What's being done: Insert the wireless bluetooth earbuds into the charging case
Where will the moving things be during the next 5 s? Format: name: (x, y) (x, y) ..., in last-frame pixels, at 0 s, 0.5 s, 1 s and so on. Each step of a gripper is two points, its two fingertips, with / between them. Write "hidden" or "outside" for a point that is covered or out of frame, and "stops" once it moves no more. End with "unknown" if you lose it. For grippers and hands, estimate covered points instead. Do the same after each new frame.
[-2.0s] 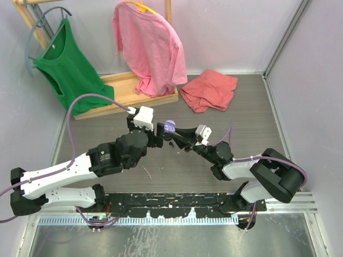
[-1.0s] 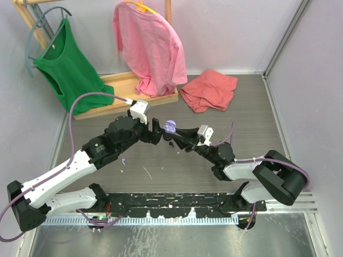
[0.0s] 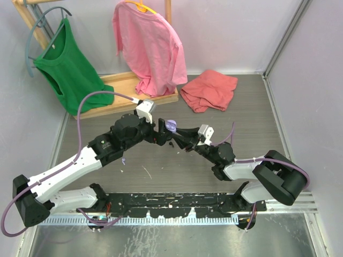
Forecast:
purple charging case: (171, 126) (170, 128) (167, 133) (166, 133) (167, 133) (167, 134) (167, 134) (172, 131) (190, 127) (214, 127) (219, 125)
robot's left gripper: (156, 125)/(171, 131) (150, 121)/(166, 125) (158, 123)/(167, 124) (167, 124)/(171, 125) (167, 124)/(170, 124) (165, 128)/(170, 127) (168, 126)/(171, 125) (158, 126)/(167, 127) (121, 127)/(141, 128) (106, 129)/(127, 131) (98, 131)/(119, 130)
robot's right gripper: (169, 133)/(172, 128) (168, 135)/(171, 130) (167, 138)/(168, 133) (166, 138)/(168, 134) (167, 139)/(168, 134) (167, 139)/(168, 134) (167, 139)/(168, 134) (171, 136)/(172, 132) (190, 129)/(193, 128) (213, 129)/(216, 131) (217, 127)/(221, 131)

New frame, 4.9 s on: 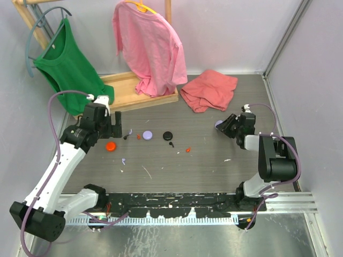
orange charging case: (110, 146) (110, 146) (110, 146) (110, 146) (110, 146) (114, 146) (124, 144) (142, 142) (154, 136) hidden hidden
robot's left gripper: (99, 130)/(120, 130) (103, 133)/(123, 132) (113, 139)/(131, 135) (105, 143)/(124, 138) (102, 149)/(118, 141) (107, 149)/(117, 144) (116, 148)/(125, 144) (138, 140)/(147, 139) (149, 135)/(158, 132) (158, 133)/(166, 130) (163, 133)/(171, 130)
robot's right gripper: (217, 127)/(220, 129) (216, 133)/(225, 139) (191, 139)/(203, 138) (183, 143)/(196, 138) (186, 141)/(199, 137) (185, 141)/(199, 137) (182, 142)/(194, 137) (176, 141)/(186, 135) (167, 143)/(174, 136) (164, 139)/(170, 133) (166, 136)/(171, 131)

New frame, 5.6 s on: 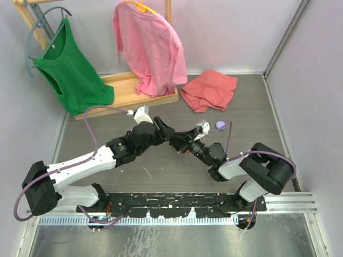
orange charging case: hidden (168, 132) (168, 132) (168, 131) (167, 132) (164, 134) (162, 139) (161, 148) stops
robot's left gripper: (165, 133)/(173, 130) (152, 128)/(165, 127) (153, 125)/(162, 126) (161, 128)/(165, 130) (163, 129)/(165, 131) (161, 133)/(162, 134) (156, 133)/(158, 135) (157, 145)/(159, 148) (160, 148)/(161, 151) (159, 147)/(161, 152) (156, 145)/(162, 158)
robot's right gripper: (168, 135)/(170, 132) (168, 135)/(170, 132) (167, 135)/(169, 132) (167, 135)/(168, 132) (167, 135)/(168, 132) (169, 136)/(170, 131) (172, 142)/(173, 130) (167, 148)/(166, 136) (163, 156)/(161, 147) (163, 155)/(162, 150) (164, 154)/(164, 149)

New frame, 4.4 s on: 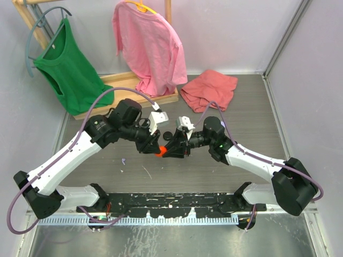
orange charging case: (161, 151) (162, 149) (165, 147) (166, 146) (165, 150) (168, 146) (173, 142) stops
purple charging case: hidden (147, 135) hidden hidden hidden hidden hidden (147, 135) (148, 136) (153, 136) (154, 136)
robot's left gripper: (159, 148)/(160, 152) (156, 144)/(162, 158) (159, 142)/(167, 153) (158, 141)/(164, 147) (158, 135)/(165, 140) (146, 132)/(158, 134) (132, 136)/(147, 135) (134, 134)/(142, 133) (138, 134)/(142, 133) (145, 138)/(149, 138) (139, 136)/(146, 135)
robot's right gripper: (163, 155)/(162, 150) (164, 154)/(163, 149) (165, 153)/(165, 148) (166, 151)/(166, 146) (167, 156)/(167, 151) (168, 151)/(169, 146) (173, 148)/(175, 144) stops

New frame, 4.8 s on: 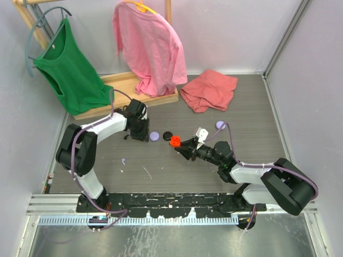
robot's left gripper: (143, 140)/(148, 140) (133, 136)/(141, 135) (135, 139)/(142, 139) (137, 138)/(143, 137) (136, 137)/(145, 135) (136, 135)/(145, 134) (136, 134)/(145, 133) (136, 135)/(145, 134) (136, 136)/(142, 135) (138, 135)/(142, 135) (139, 135)/(141, 135)

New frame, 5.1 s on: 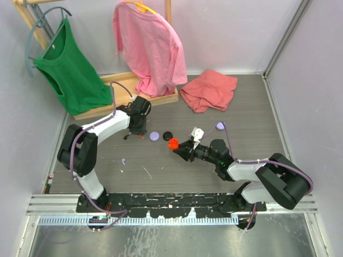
orange charging case: (173, 143) (173, 140) (174, 136) (176, 134) hidden hidden (177, 130) stops
robot's left gripper: (140, 134)/(142, 134) (146, 127)/(149, 128) (158, 130)/(161, 132) (169, 129)/(171, 131) (175, 128)/(177, 130) (175, 127)/(177, 129) (176, 128)/(178, 130) (176, 128)/(178, 130) (177, 130)/(180, 133) (176, 130)/(181, 137) (172, 127)/(184, 141)
robot's right gripper: (173, 150)/(175, 146) (173, 147)/(175, 143) (173, 142)/(176, 137) (173, 139)/(176, 134) (174, 137)/(176, 132) (174, 137)/(176, 132) (174, 137)/(177, 132) stops

